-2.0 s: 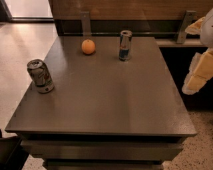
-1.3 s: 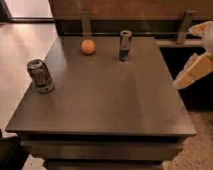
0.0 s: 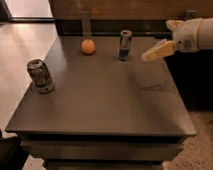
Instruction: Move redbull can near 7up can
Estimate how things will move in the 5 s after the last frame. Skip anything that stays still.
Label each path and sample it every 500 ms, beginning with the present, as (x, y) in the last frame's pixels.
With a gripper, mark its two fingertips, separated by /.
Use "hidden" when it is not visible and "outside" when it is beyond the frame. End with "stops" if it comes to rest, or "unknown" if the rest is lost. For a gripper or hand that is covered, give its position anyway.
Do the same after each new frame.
robot gripper: (143, 57)/(167, 23) (139, 55)/(163, 23) (135, 52)/(158, 23) (130, 51)/(151, 26) (126, 51)/(146, 28) (122, 51)/(140, 31) (119, 48)/(133, 33) (118, 44)/(127, 36) (118, 43)/(124, 37) (118, 43)/(124, 37) (115, 43)/(121, 37)

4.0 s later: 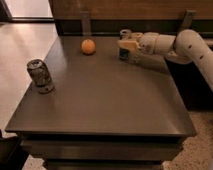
blue and silver Red Bull can: (125, 45) (125, 45) (122, 45) (117, 48) (110, 52) (100, 56) (91, 60) (83, 64) (79, 67) (75, 70) (72, 72)
robot gripper: (118, 43)/(124, 37) (118, 43)/(124, 37) (115, 43)/(121, 37) (110, 47)/(116, 39) (102, 51)/(108, 43) (92, 56)/(98, 46) (83, 60)/(89, 49) (75, 65)/(81, 53) (70, 68)/(76, 56) (66, 70)/(72, 58) (63, 72)/(68, 60)

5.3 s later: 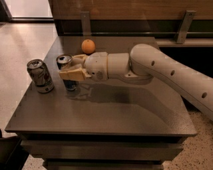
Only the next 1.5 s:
blue and silver Red Bull can: (68, 73) (63, 75) (61, 79) (60, 79)
robot gripper: (60, 74)/(64, 61) (54, 76)/(59, 64) (50, 80)/(56, 68) (49, 80)/(55, 68)

